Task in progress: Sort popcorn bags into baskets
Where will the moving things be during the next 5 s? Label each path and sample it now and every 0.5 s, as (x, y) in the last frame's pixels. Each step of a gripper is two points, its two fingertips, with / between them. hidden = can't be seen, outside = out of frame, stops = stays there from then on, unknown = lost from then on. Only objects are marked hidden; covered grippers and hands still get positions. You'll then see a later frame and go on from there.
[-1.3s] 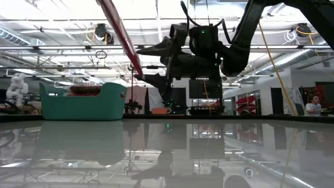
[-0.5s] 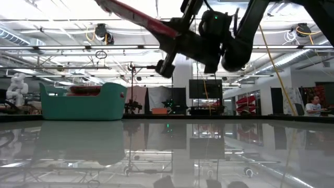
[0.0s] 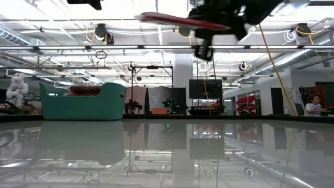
red popcorn bag: (183, 22) hidden hidden hidden hidden hidden (178, 26) (155, 32) (128, 48) (108, 65) (97, 75)
robot's left gripper: (100, 11)/(102, 2) outside outside outside outside outside (190, 8)/(190, 7) (150, 31)/(151, 30) (113, 47)/(113, 46) (97, 63)/(98, 62) (91, 73)/(93, 70)
robot's right gripper: (184, 18)/(184, 19) outside outside outside outside outside (216, 6)/(216, 14) (220, 17)/(221, 29) (222, 23)/(224, 33) (223, 24)/(224, 34) (220, 27)/(223, 37)

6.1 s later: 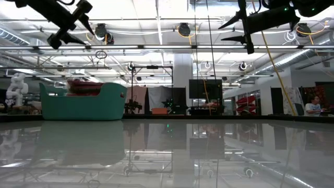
robot's left gripper: (87, 44)/(95, 35) (101, 29)/(105, 22) (109, 12)/(109, 11) (111, 7)/(111, 7) (107, 22)/(107, 22) (102, 40)/(102, 40) (99, 52)/(99, 52) (92, 50)/(92, 50) (86, 51)/(86, 51) (83, 54)/(83, 54) (79, 30)/(79, 30)
robot's right gripper: (220, 28)/(222, 38) (216, 10)/(216, 20) outside (215, 2)/(215, 2) (228, 12)/(228, 12) (244, 38)/(244, 38) (251, 48)/(251, 48) (258, 44)/(258, 44) (258, 57)/(258, 57) (256, 43)/(256, 43) (256, 41)/(256, 41)

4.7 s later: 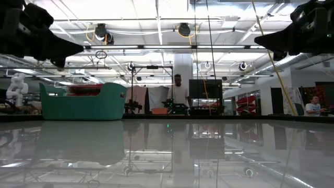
robot's left gripper: (82, 48)/(82, 48) (77, 29)/(77, 29) (76, 41)/(75, 40) stops
robot's right gripper: (256, 42)/(256, 42) (256, 41)/(256, 41) (256, 41)/(256, 41) (256, 41)/(256, 41) (256, 41)/(256, 41) (256, 41)/(256, 41) (257, 49)/(257, 49) stops

